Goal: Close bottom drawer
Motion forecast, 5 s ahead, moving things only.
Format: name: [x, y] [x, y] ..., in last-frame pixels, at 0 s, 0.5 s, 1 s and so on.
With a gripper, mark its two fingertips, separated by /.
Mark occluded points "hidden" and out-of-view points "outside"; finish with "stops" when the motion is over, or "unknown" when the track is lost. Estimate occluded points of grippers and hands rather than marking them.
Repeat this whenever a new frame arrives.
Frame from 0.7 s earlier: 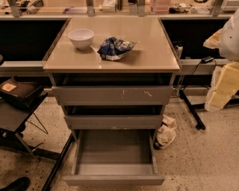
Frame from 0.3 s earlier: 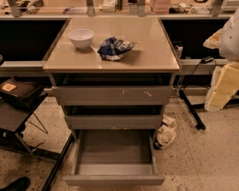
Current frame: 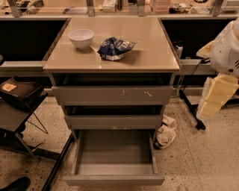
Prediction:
robot gripper: [204, 119]/[199, 115] [161, 147]/[157, 143] [138, 165]/[135, 161] [125, 178]/[123, 174] outside outside outside outside outside outside outside

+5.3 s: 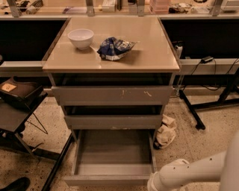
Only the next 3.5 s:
grey drawer: [114, 157] [114, 157] [114, 157] [114, 157] [114, 157] [114, 155] [114, 145] [114, 138]
robot gripper: outside outside outside outside outside outside [133, 180]/[132, 179] [128, 170]/[127, 168]

